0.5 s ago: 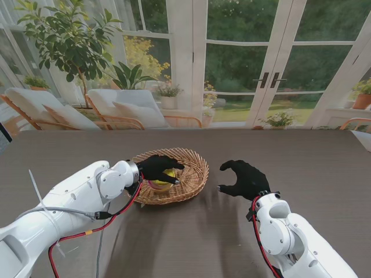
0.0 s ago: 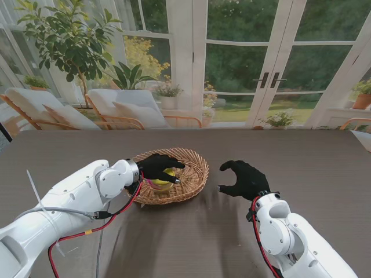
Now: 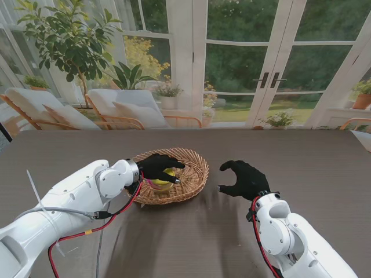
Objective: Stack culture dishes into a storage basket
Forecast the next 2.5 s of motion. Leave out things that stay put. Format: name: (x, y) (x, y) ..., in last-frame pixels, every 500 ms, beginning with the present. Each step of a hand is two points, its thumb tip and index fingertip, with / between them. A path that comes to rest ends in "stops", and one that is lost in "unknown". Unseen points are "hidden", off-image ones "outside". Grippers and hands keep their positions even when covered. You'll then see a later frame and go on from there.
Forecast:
left black-gloved robot hand: (179, 181)/(184, 166) (177, 177)/(183, 161) (171, 170)/(175, 153) (158, 170)/(159, 152) (148, 181)/(148, 160) (144, 184)/(144, 163)

